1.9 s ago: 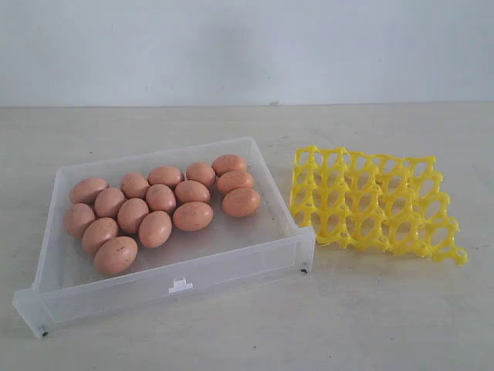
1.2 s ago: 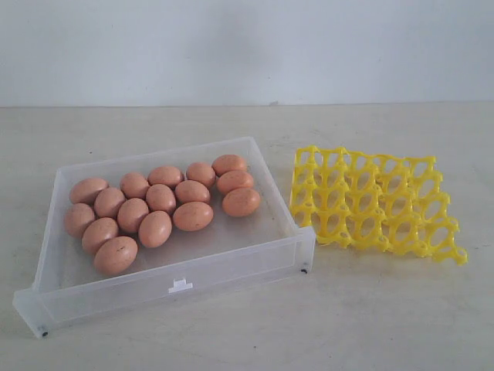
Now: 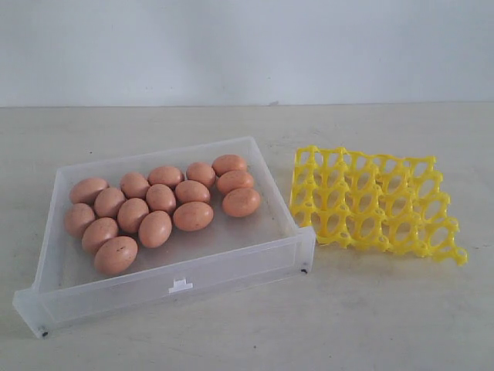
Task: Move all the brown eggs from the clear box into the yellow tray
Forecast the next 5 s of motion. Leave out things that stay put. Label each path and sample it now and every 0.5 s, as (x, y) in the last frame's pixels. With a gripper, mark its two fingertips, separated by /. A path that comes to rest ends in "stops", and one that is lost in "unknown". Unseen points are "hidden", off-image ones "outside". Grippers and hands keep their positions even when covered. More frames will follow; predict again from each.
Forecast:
brown egg: (193, 216) (193, 216) (193, 216) (193, 216) (193, 216) (263, 145) (354, 59) (340, 108) (327, 132) (321, 141) (325, 152)
robot's right gripper: outside (430, 104)/(430, 104) (218, 199)/(219, 174) (178, 230)/(180, 193) (184, 238)/(190, 210) (178, 179)/(201, 159) (364, 61)/(399, 62) (317, 116)/(329, 112) (316, 139)/(330, 127) (310, 148)/(327, 134) (306, 150)/(330, 132)

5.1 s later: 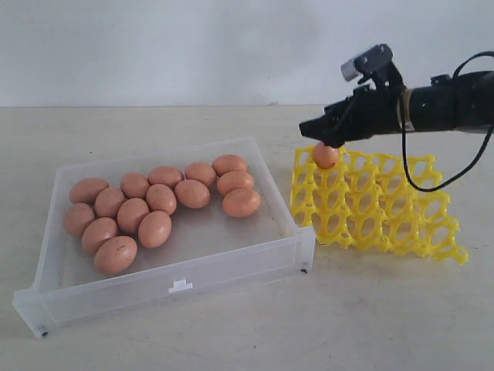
brown egg: (192, 193) (192, 193) (192, 193) (192, 193) (192, 193) (183, 169) hidden (368, 80) (352, 141) (356, 138) (354, 156)
robot's right gripper: (302, 129)/(326, 112) (159, 147)/(159, 147) (235, 111)/(235, 111) (185, 184)/(202, 161) (181, 202)/(199, 177) (177, 192)/(197, 173) (223, 102)/(256, 95) (348, 85)/(364, 86) (341, 151)/(357, 139) (343, 146)/(362, 135) (341, 147)/(363, 135)

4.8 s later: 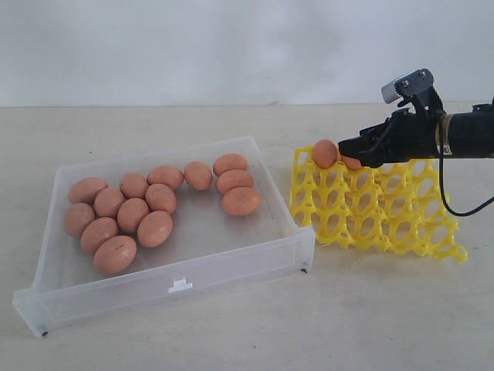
brown egg: (155, 229) (155, 229) (155, 229) (155, 229) (154, 229) (156, 226) hidden (402, 90) (398, 111) (393, 129) (388, 141)
brown egg: (161, 199) (161, 199) (161, 199) (161, 199) (161, 199) hidden (172, 193) stops
robot's right gripper: (341, 147)/(363, 135) (308, 72)/(318, 68) (212, 144)/(212, 143) (142, 206)/(160, 199) (136, 218)/(177, 220) (133, 224)/(167, 229) (158, 199)/(188, 184) (312, 111)/(345, 104) (423, 25)/(440, 28) (382, 141)/(397, 134) (377, 146)/(395, 135)

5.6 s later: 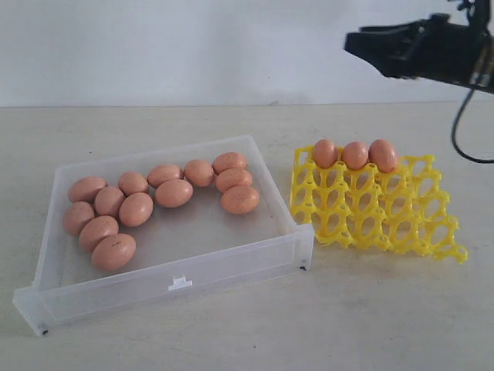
brown egg: (174, 193) (174, 193) (175, 193) (176, 193) (178, 194) (163, 143) hidden (463, 67) (445, 118) (424, 142) (418, 151)
robot's right gripper: (346, 42)/(360, 35) (217, 140)/(217, 140) (149, 189)/(151, 174) (163, 202)/(162, 173) (166, 216)/(169, 188) (142, 151)/(157, 125) (199, 97)/(229, 88) (471, 53)/outside (426, 148)/(439, 148) (410, 133)/(431, 127) (406, 147)/(427, 142)

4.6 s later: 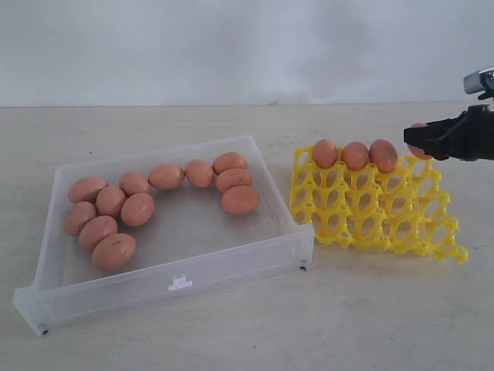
brown egg: (421, 141) (417, 152) (415, 159) stops
brown egg: (240, 199) (240, 199) (240, 199) (240, 199) (240, 200) (241, 202) (232, 183) (203, 135) hidden (335, 122) (324, 146)
brown egg: (234, 181) (234, 181) (234, 181) (234, 181) (234, 181) hidden (234, 179) (229, 180) (237, 184) (231, 184) (221, 182)
robot's right gripper: (409, 134)/(430, 128) (406, 146)/(427, 141) (382, 28)/(394, 35) (225, 115)/(225, 115) (221, 177)/(222, 166) (230, 213)/(229, 178) (238, 215)/(241, 188) (168, 95)/(188, 64) (395, 21)/(433, 29) (321, 120)/(330, 117) (309, 147)/(320, 133)

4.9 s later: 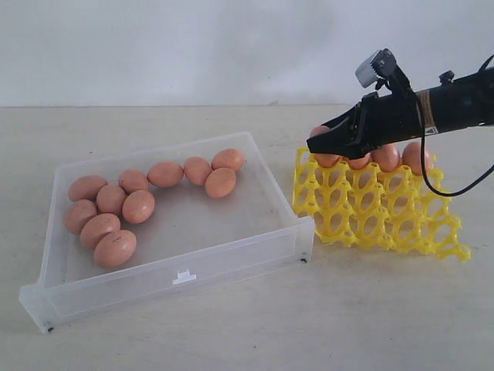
brown egg: (324, 145) (323, 150) (327, 162) (330, 170) stops
brown egg: (221, 182) (221, 182) (221, 182) (221, 182) (221, 182) (221, 182) (221, 182) (217, 184) (228, 171) (272, 92) (372, 91)
robot's right gripper: (310, 145)/(321, 131) (309, 151)/(320, 137) (299, 134)/(313, 121) (200, 80)/(200, 80) (178, 114)/(178, 114) (212, 176)/(211, 146) (216, 188)/(206, 158) (221, 206)/(214, 176) (212, 202)/(217, 177) (225, 112)/(254, 100) (332, 105)/(354, 100)

